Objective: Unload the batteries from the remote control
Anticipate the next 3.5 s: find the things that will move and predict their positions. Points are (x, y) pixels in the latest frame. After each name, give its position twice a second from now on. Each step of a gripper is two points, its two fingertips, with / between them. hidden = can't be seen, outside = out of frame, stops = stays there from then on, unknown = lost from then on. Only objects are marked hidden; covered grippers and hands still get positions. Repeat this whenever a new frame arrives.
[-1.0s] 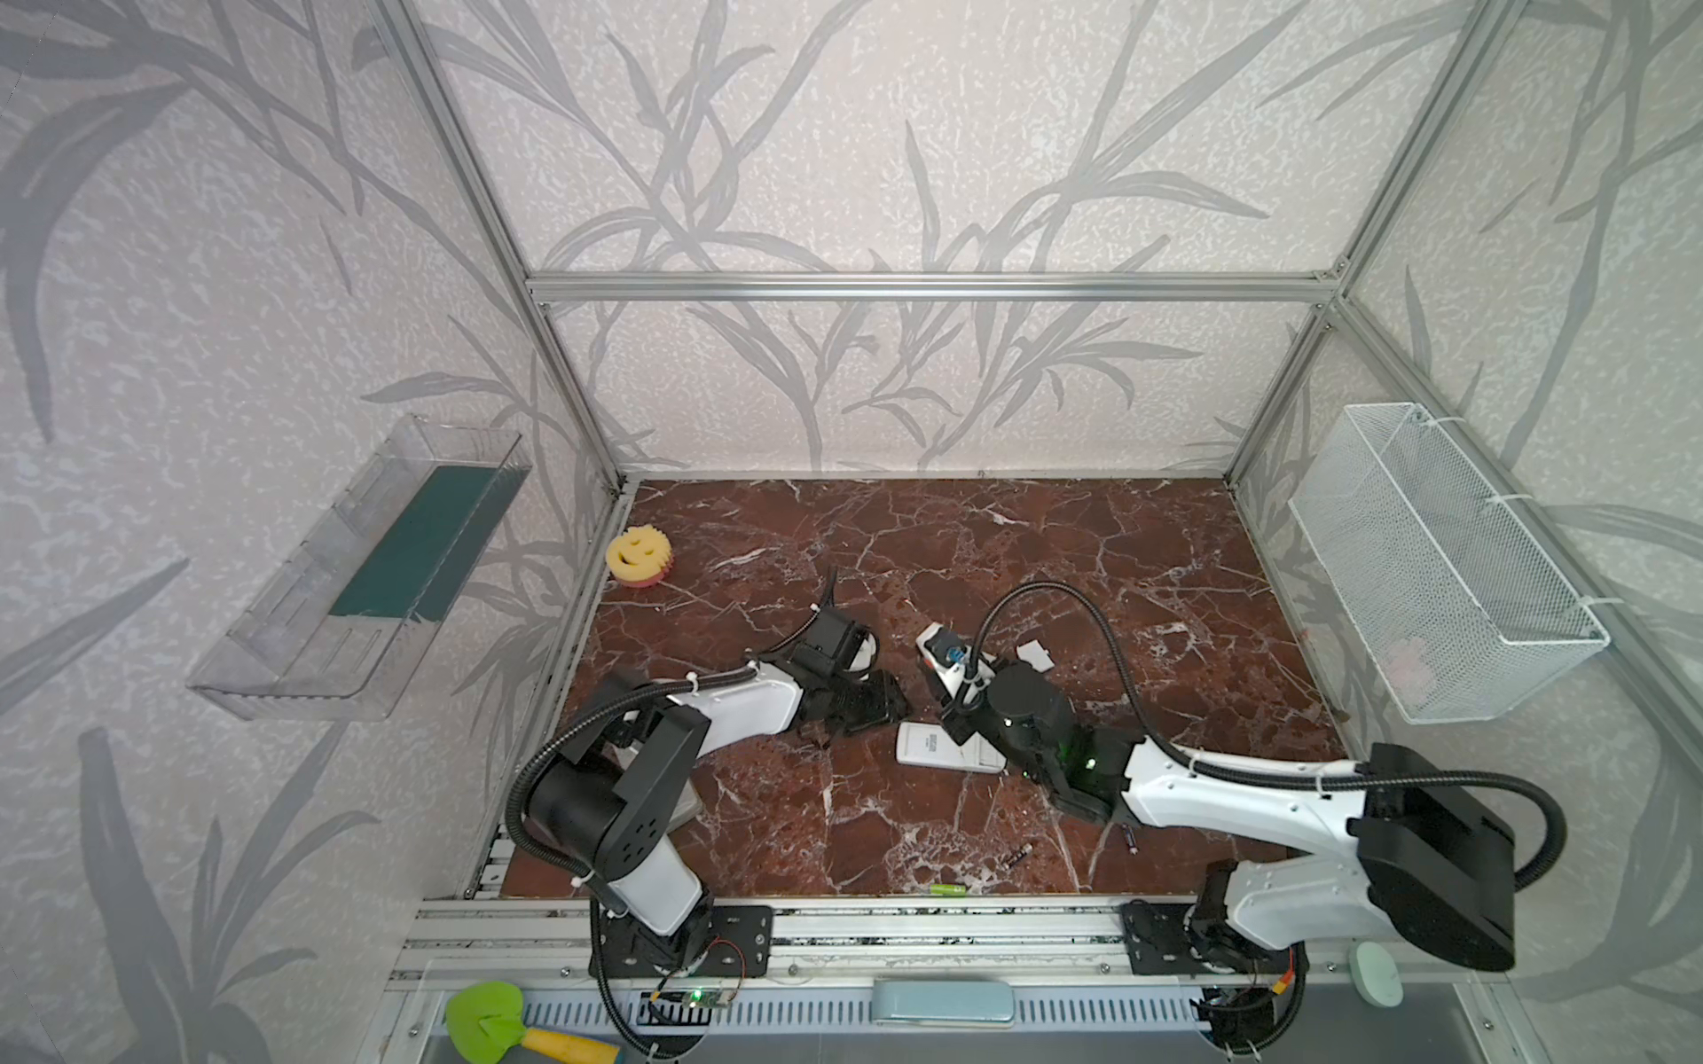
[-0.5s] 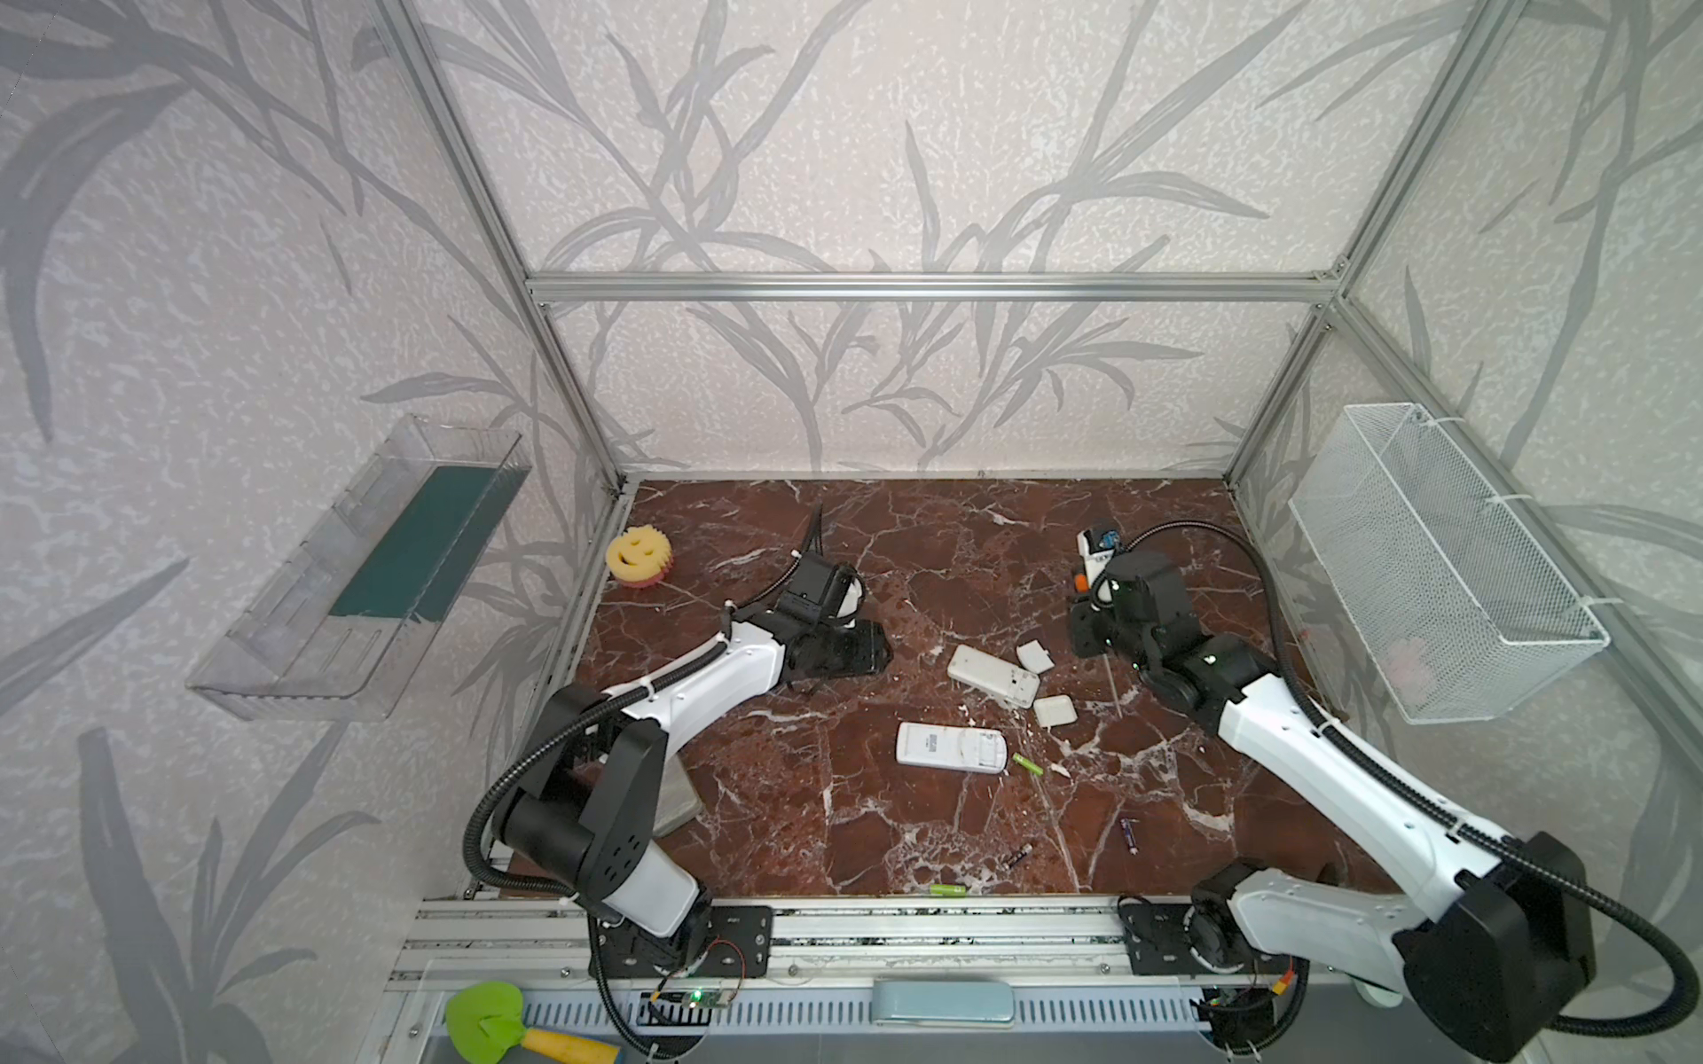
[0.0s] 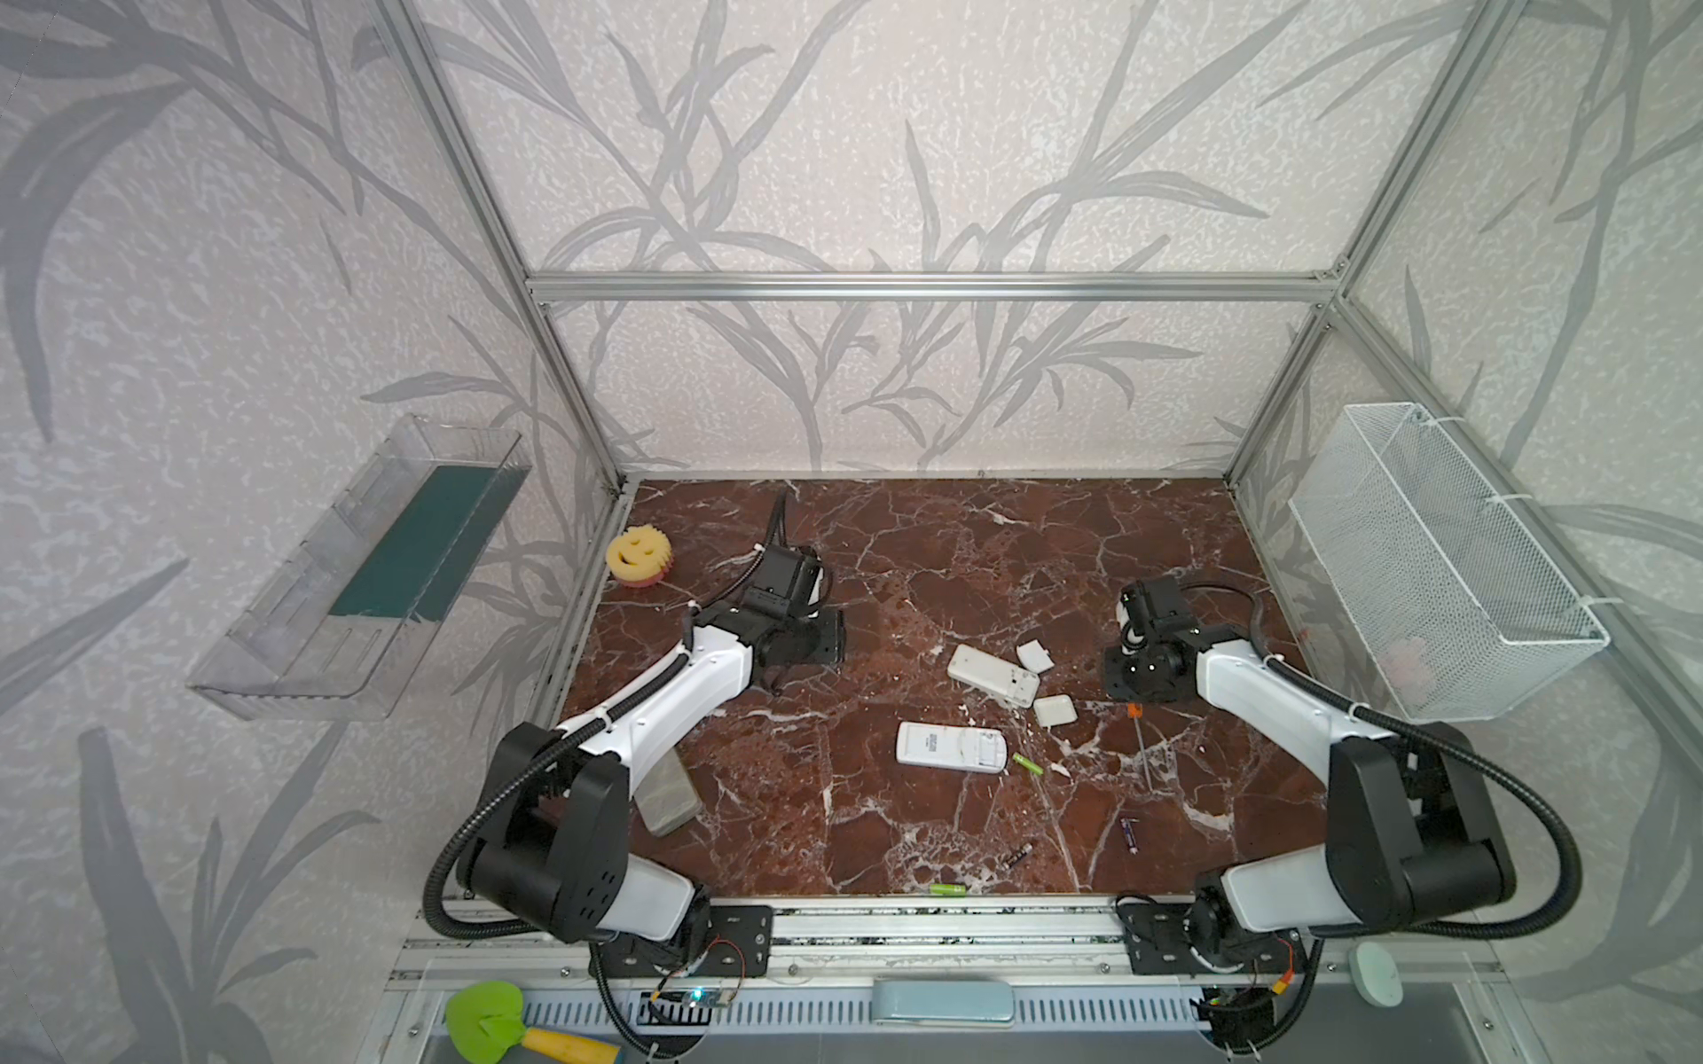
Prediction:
robot's left gripper: (812, 638)/(847, 637) (791, 642)/(831, 643) (734, 608)/(798, 607) (675, 617)/(745, 612) (674, 638)/(741, 632) (664, 626)/(729, 616) stops
robot's right gripper: (1106, 683)/(1124, 684) (1101, 680)/(1129, 682) (1120, 628)/(1170, 629) (1139, 632)/(1211, 635) (1124, 636)/(1192, 639) (1109, 635)/(1174, 635) (1103, 608)/(1167, 607) (1102, 616)/(1165, 615)

